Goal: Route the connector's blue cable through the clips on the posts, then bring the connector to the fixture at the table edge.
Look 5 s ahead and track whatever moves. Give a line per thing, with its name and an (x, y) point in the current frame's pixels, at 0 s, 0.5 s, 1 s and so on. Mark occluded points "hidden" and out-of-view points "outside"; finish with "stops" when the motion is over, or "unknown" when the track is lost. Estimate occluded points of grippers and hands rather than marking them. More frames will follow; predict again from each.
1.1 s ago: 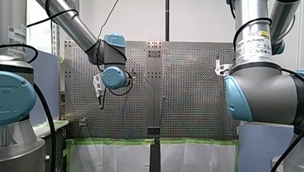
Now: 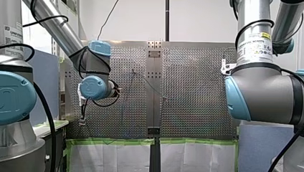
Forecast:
robot's right gripper: (231, 71) (228, 71) (228, 71) (227, 72) (226, 72) stops

